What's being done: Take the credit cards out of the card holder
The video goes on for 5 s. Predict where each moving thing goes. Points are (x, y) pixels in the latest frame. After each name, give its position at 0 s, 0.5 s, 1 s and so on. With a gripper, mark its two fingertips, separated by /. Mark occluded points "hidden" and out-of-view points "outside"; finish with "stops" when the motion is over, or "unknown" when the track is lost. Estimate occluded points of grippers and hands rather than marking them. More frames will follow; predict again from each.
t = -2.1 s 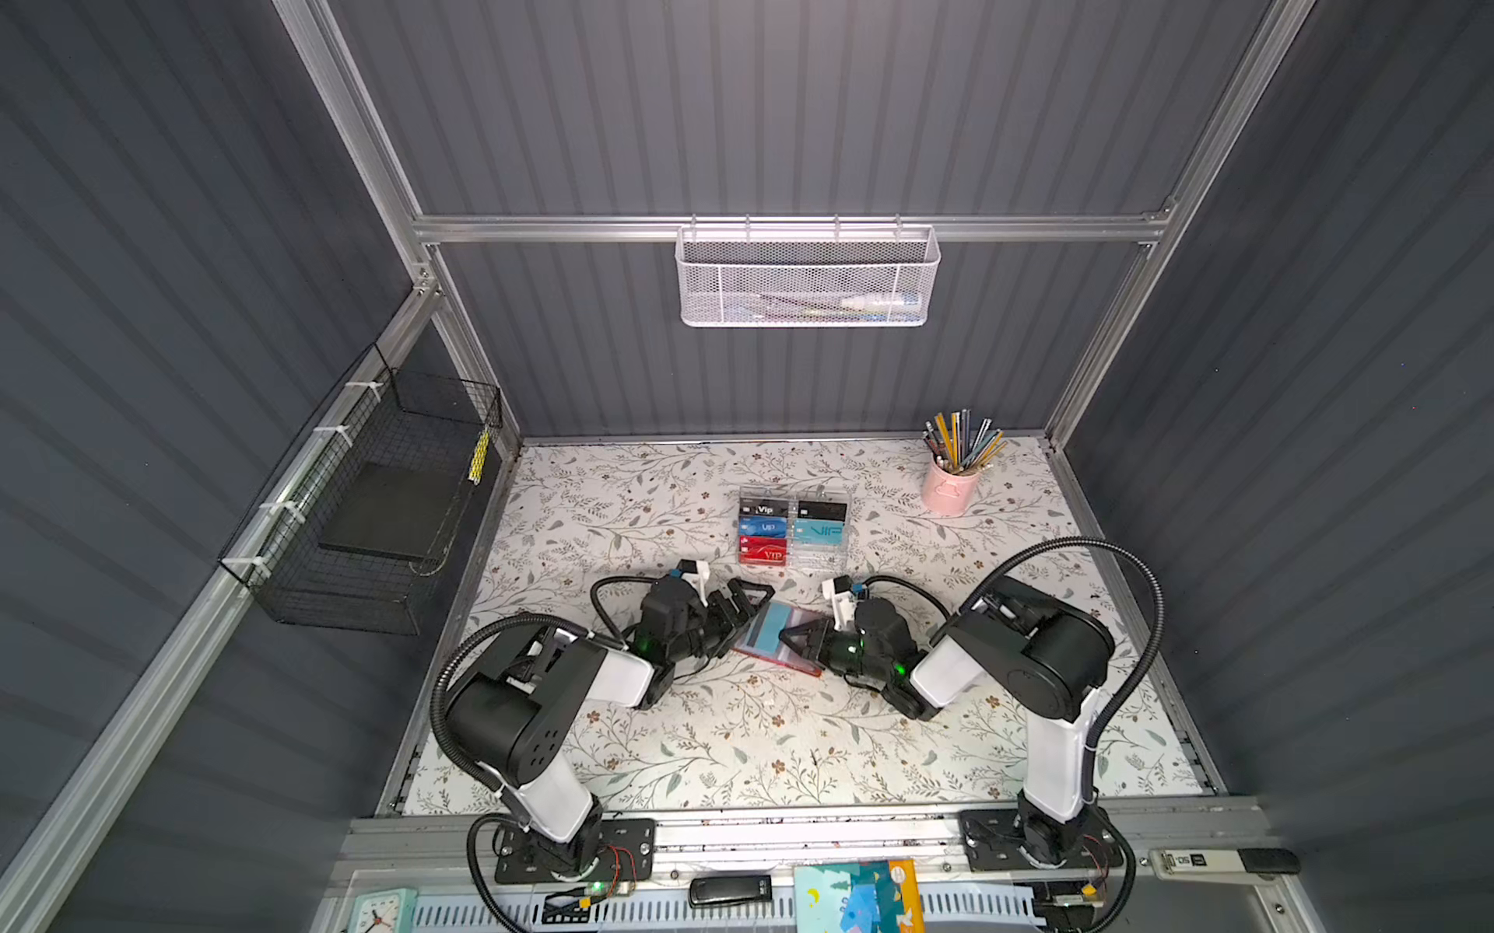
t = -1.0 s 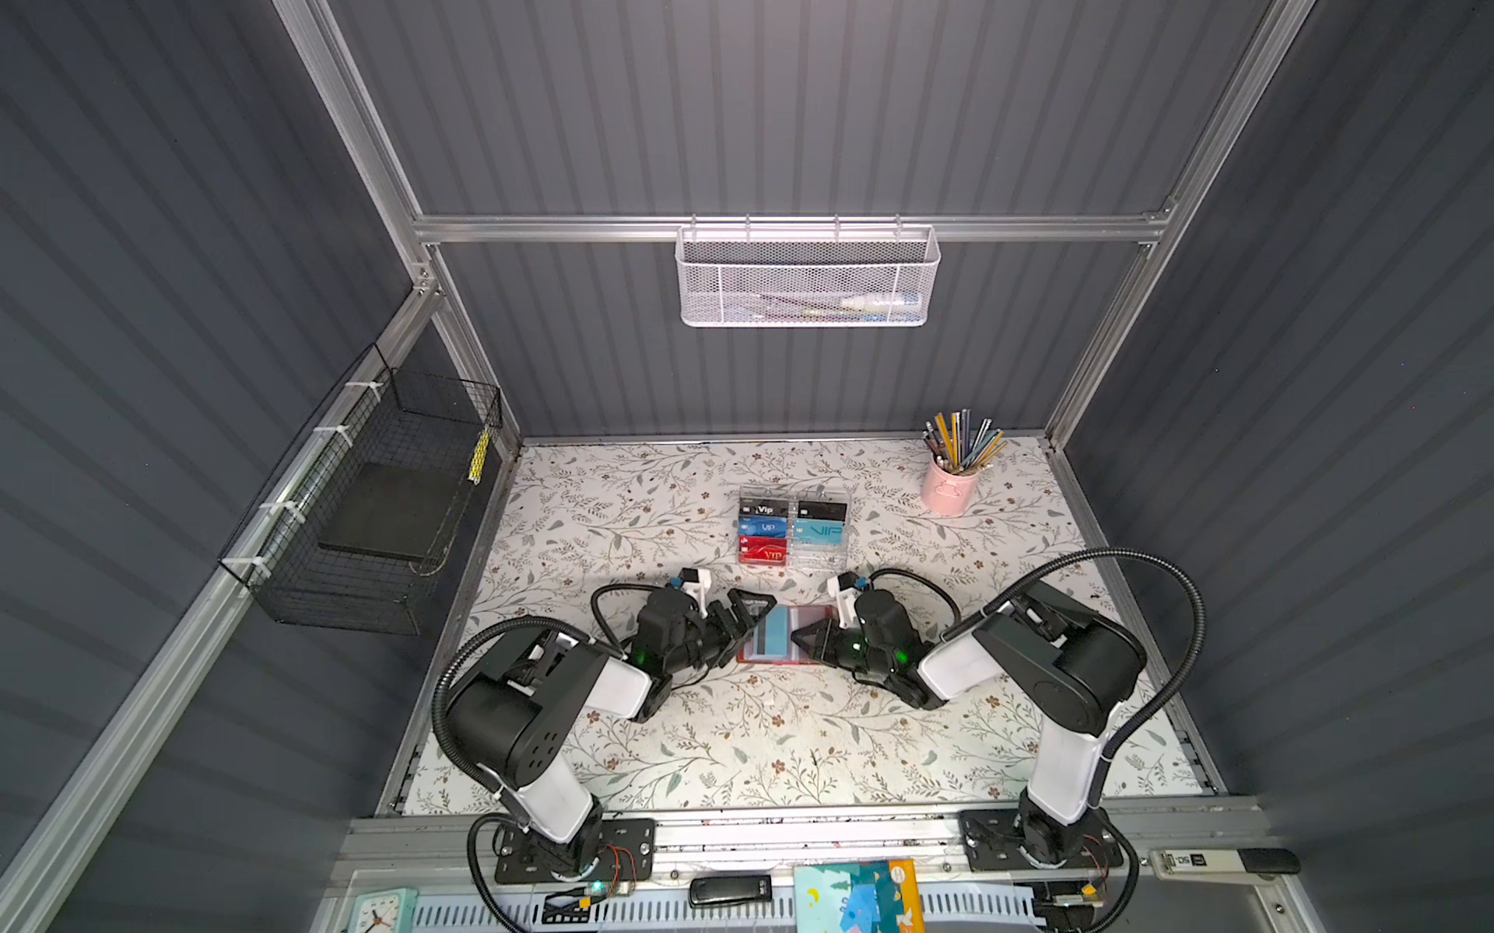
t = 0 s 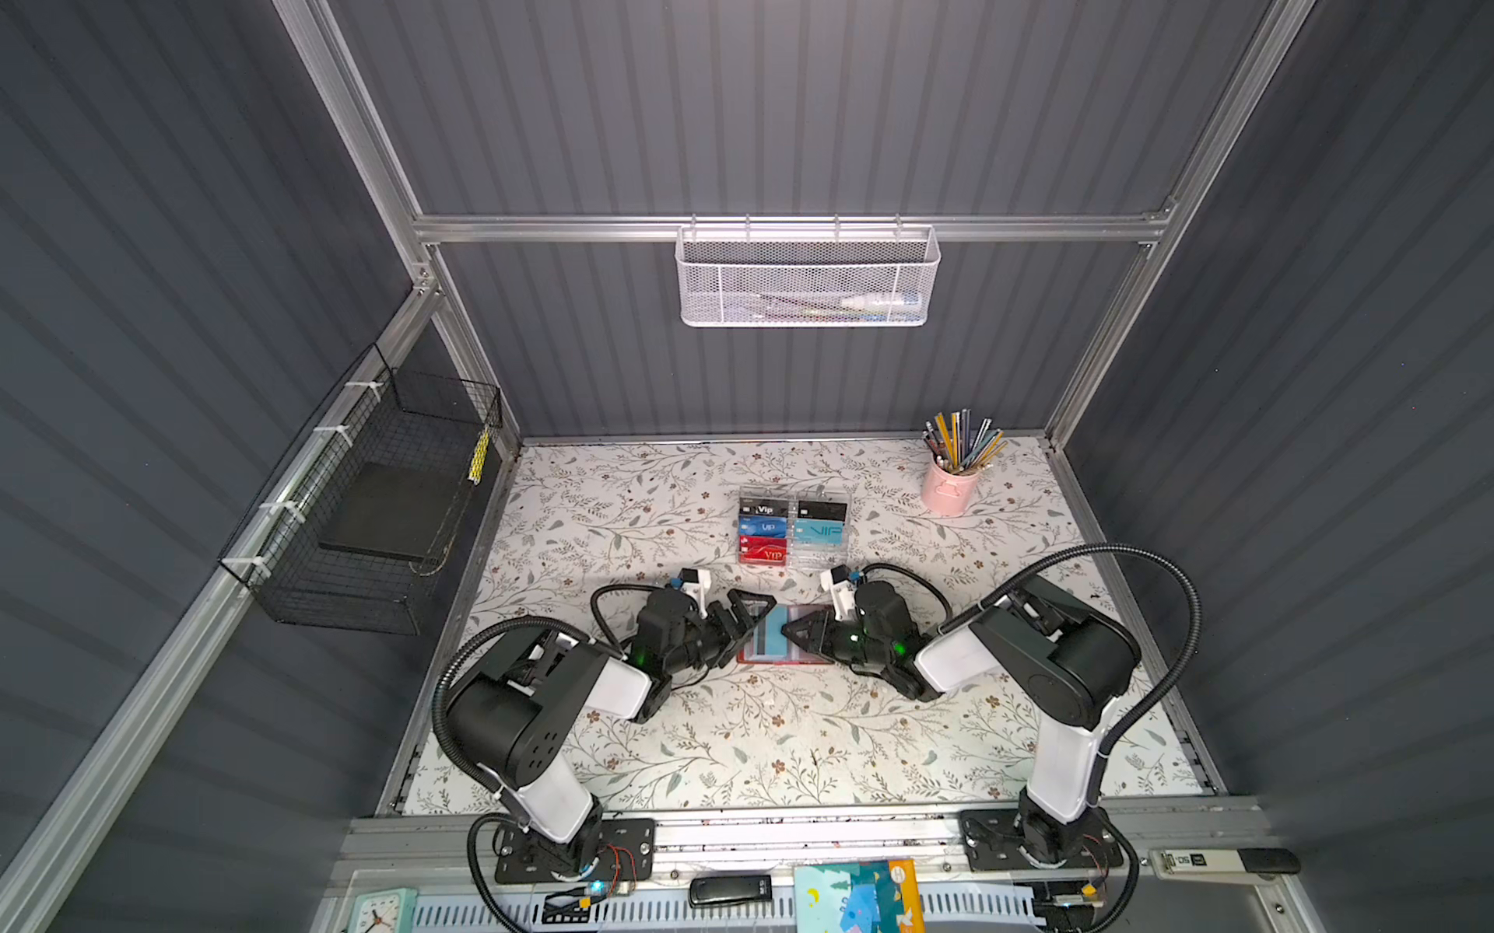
robot's right gripper: (781, 630)/(787, 633) (781, 632)/(785, 634) (782, 631)/(785, 632) (783, 631)/(784, 632) (785, 635)/(786, 636) (789, 639)/(790, 639) (791, 638)/(803, 642) (786, 633)/(806, 641) (785, 635)/(802, 640) (788, 641)/(818, 639) (789, 632)/(834, 624)

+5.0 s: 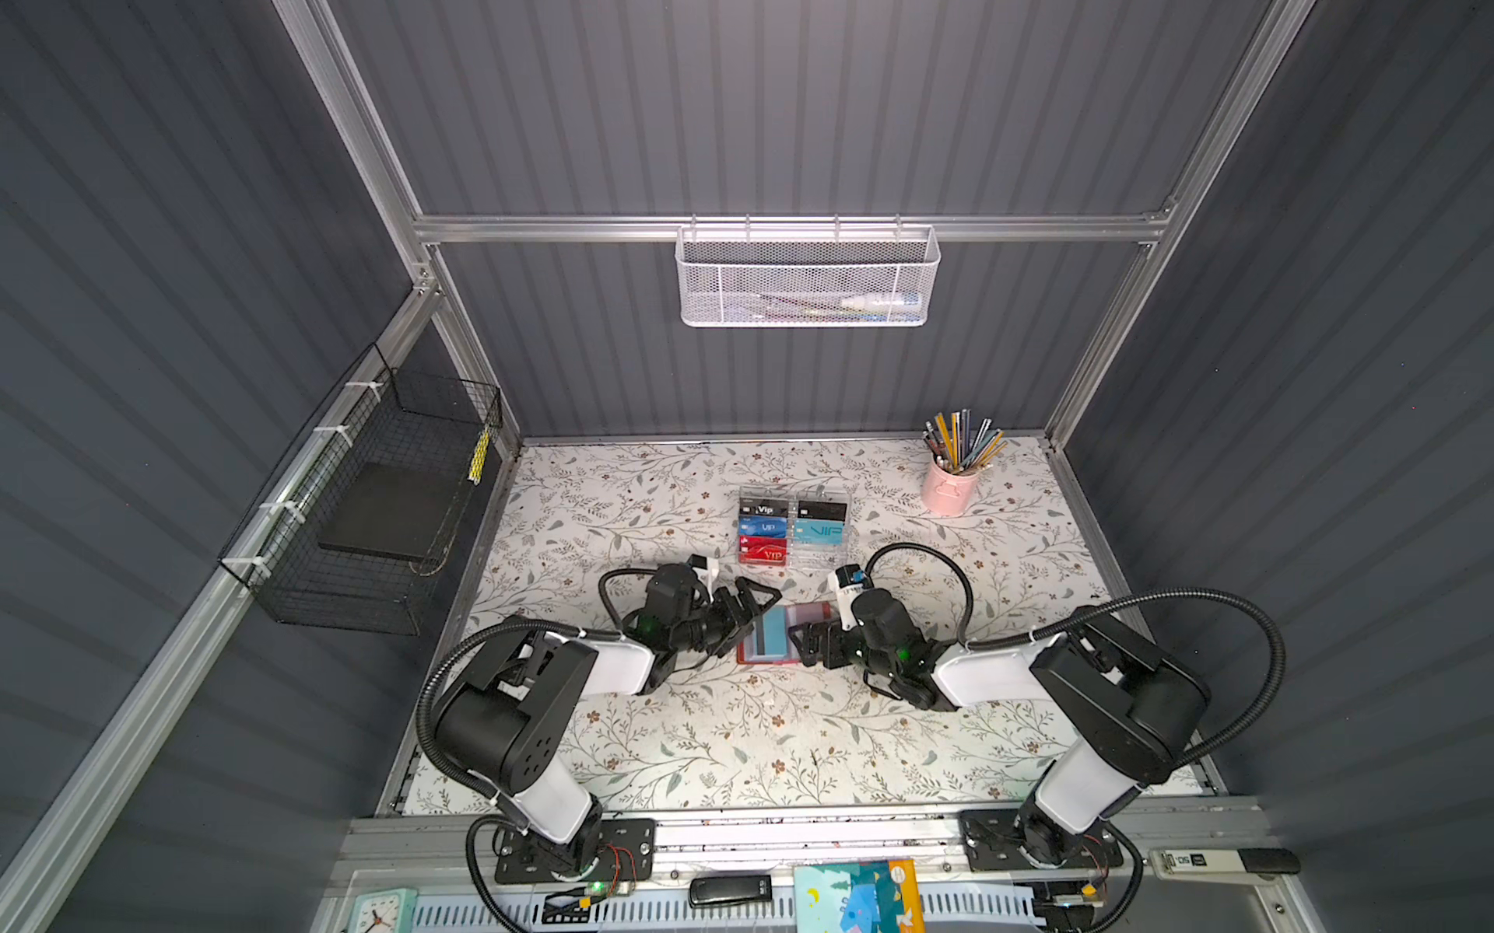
robot's right gripper: (789, 632)/(834, 624) (784, 629)/(833, 619) (786, 633)/(834, 622) (785, 633)/(833, 622) (783, 634)/(831, 623) (784, 635)/(831, 623) (797, 645)/(841, 635) (783, 649)/(812, 644) (775, 644)/(797, 641) stops

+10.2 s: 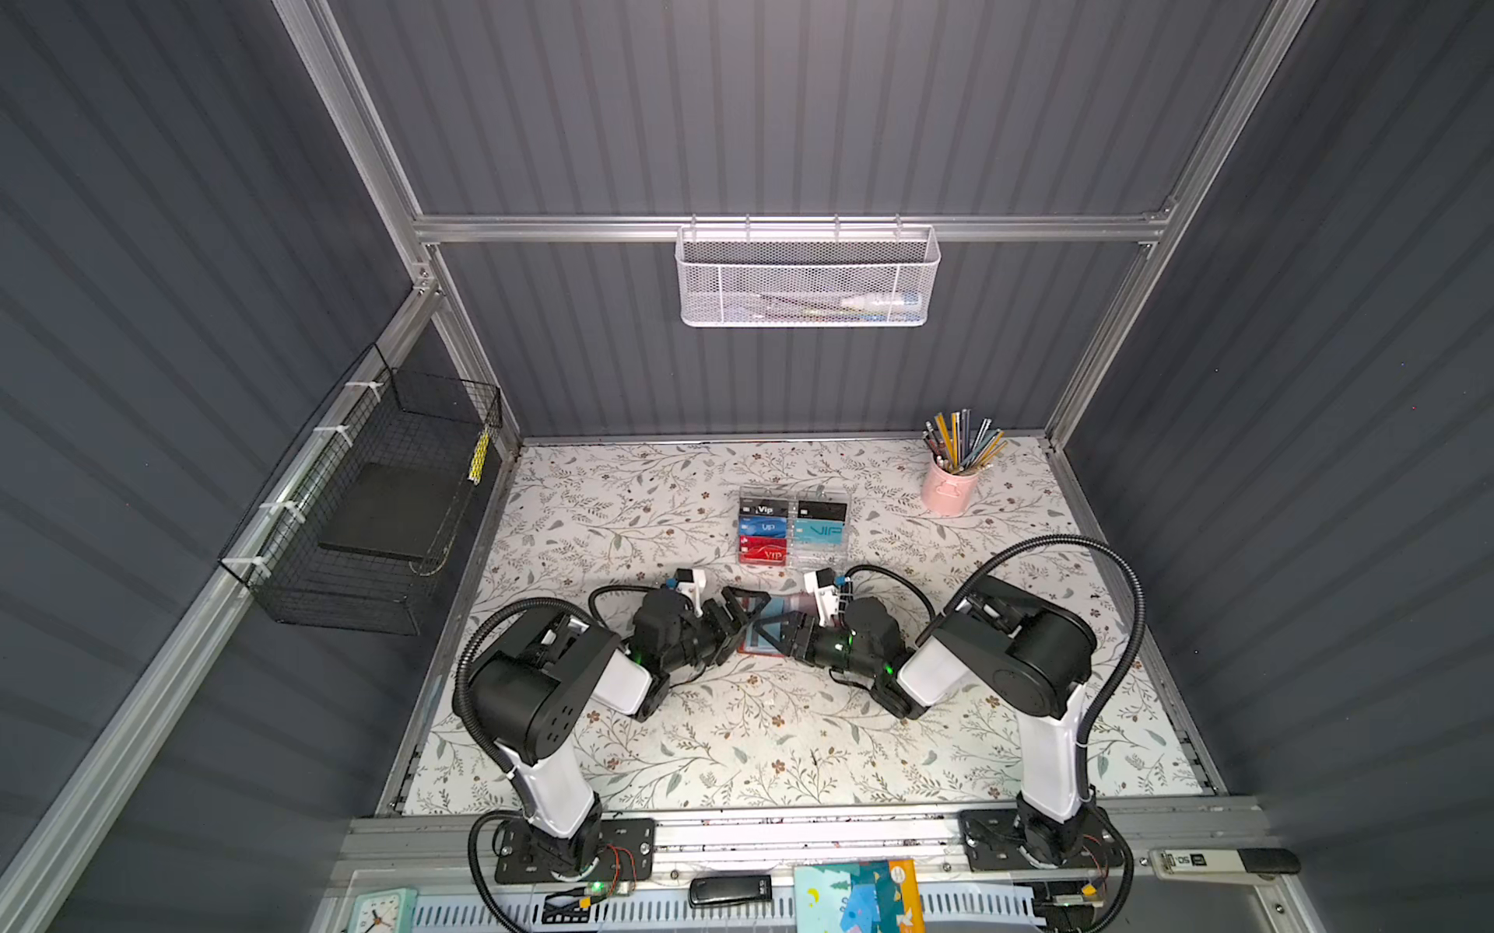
teal credit card: (777, 620) (780, 620) (780, 620) (781, 621) (781, 622) (783, 623) (786, 623) (794, 626) (808, 623) (821, 615) (818, 604)
robot's left gripper: (750, 630)/(770, 599) (753, 631)/(772, 601) (753, 631)/(772, 601) (753, 632)/(772, 602) (753, 632)/(772, 602) (754, 632)/(772, 602) (753, 632)/(772, 602) (753, 633)/(772, 602) (752, 637)/(775, 606) (748, 637)/(781, 609) (760, 568)/(799, 565)
robot's right gripper: (753, 628)/(766, 635) (767, 625)/(778, 632) (774, 626)/(783, 631) (780, 628)/(787, 633) (782, 633)/(787, 636) (786, 634)/(787, 635) (790, 635)/(791, 636) (800, 636)/(801, 636) (815, 638)/(816, 639) (829, 623)/(830, 623) (825, 618)/(826, 618)

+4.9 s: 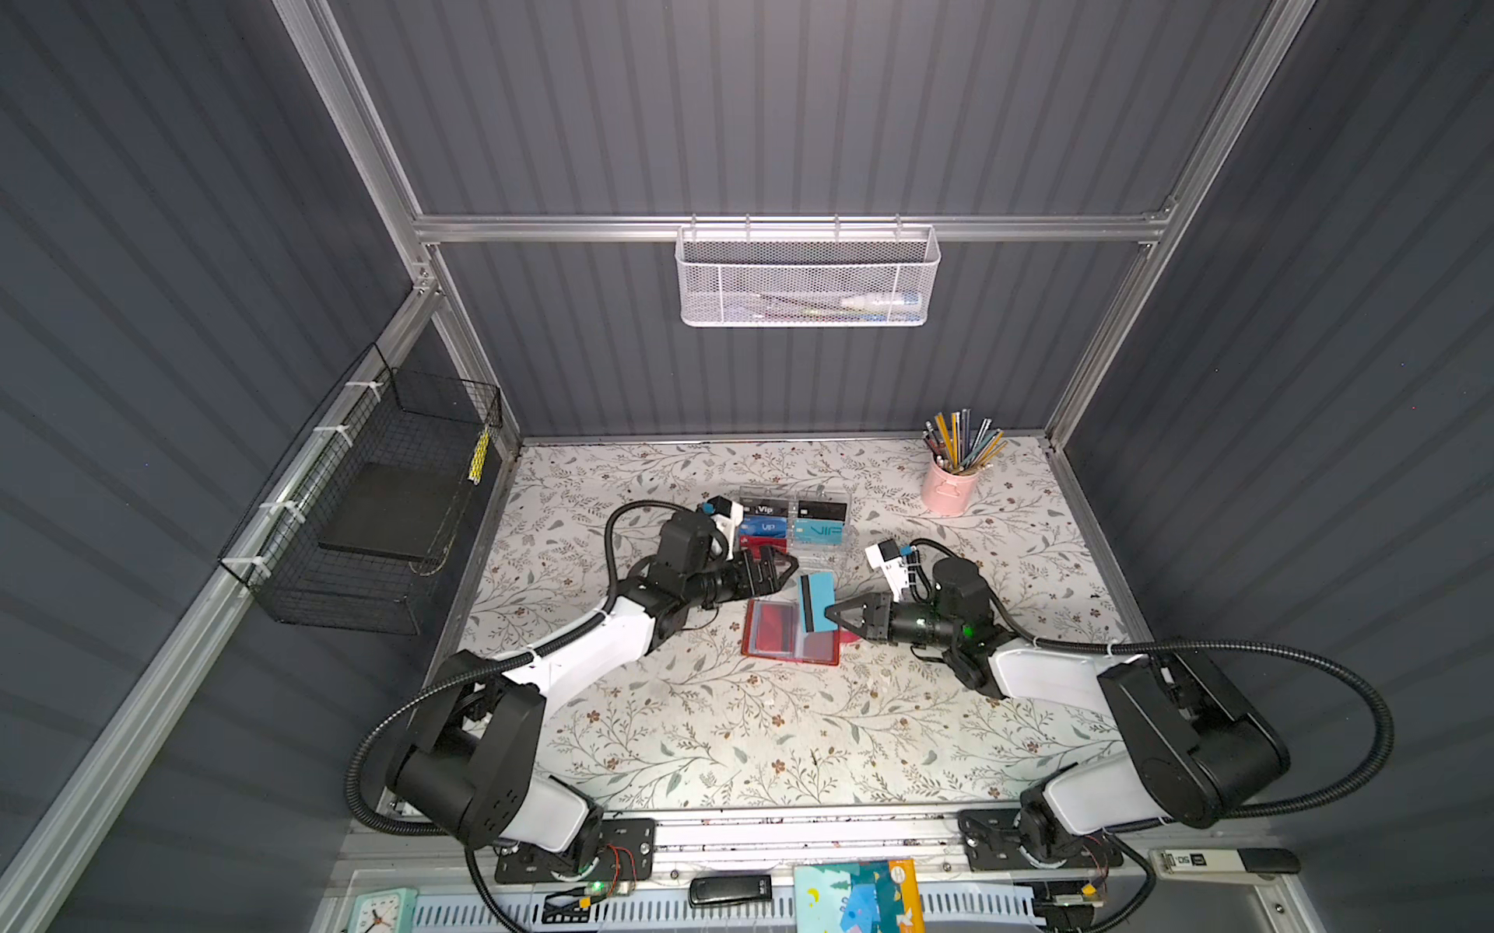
teal credit card: (819, 602) (814, 610) (810, 611) (810, 596) (811, 581) (821, 568) (830, 560) (809, 540) hidden hidden hidden
robot's left gripper: (756, 573)/(797, 564) (778, 582)/(809, 588) (787, 588)/(807, 593) (792, 586)/(806, 590) (805, 557)/(814, 559) (816, 545)/(823, 546) (829, 537)/(830, 537) (800, 518)/(801, 517) (768, 495)/(769, 494) (796, 533)/(796, 531) (803, 531)/(803, 530)
robot's right gripper: (826, 614)/(827, 614) (822, 621)/(822, 621) (817, 625)/(817, 626) (813, 616)/(814, 616) (820, 592)/(820, 592) (827, 582)/(827, 582) (835, 573)/(835, 576) (852, 563)/(867, 571) (877, 579)/(912, 586) (889, 594)/(931, 598) (890, 596)/(932, 599)

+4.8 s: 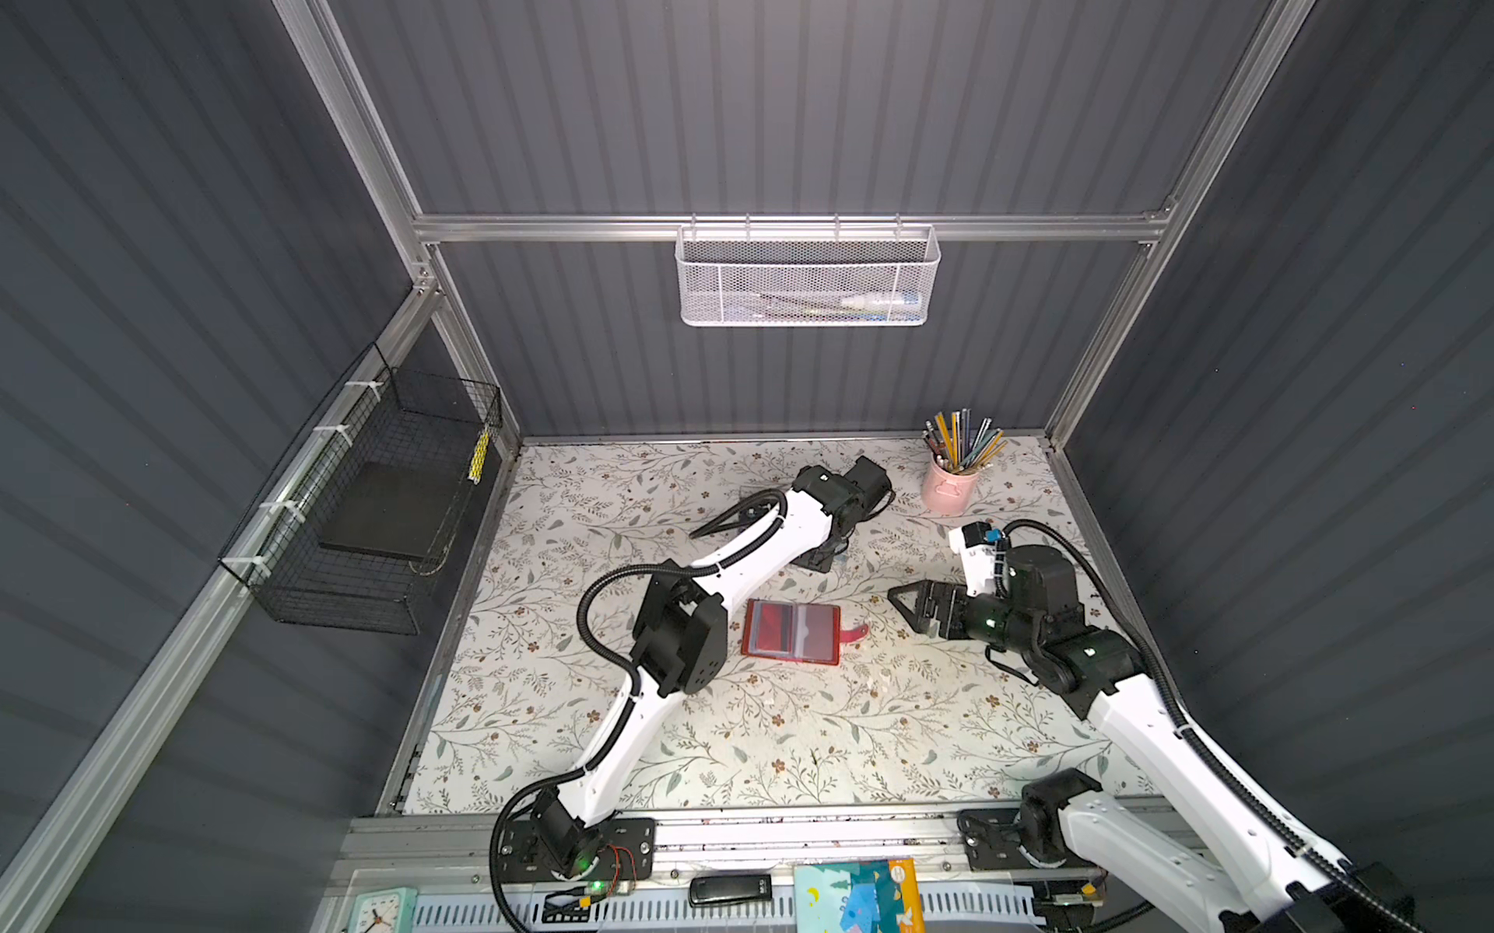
robot's left gripper: (801, 545)/(801, 543) (804, 523)/(804, 521) (803, 525)/(804, 524) (799, 530)/(799, 528) (797, 532)/(798, 530) (799, 533)/(799, 528) (796, 533)/(798, 525) (796, 522)/(798, 512) (777, 510)/(782, 482) (721, 505)/(756, 455) (706, 523)/(765, 502)
robot's right gripper: (890, 594)/(933, 597) (889, 601)/(931, 604) (890, 601)/(932, 603) (889, 600)/(930, 602) (887, 602)/(928, 604) (887, 601)/(927, 603) (886, 602)/(926, 604) (886, 602)/(926, 605) (887, 602)/(929, 604) (882, 590)/(934, 594) (843, 559)/(897, 553)

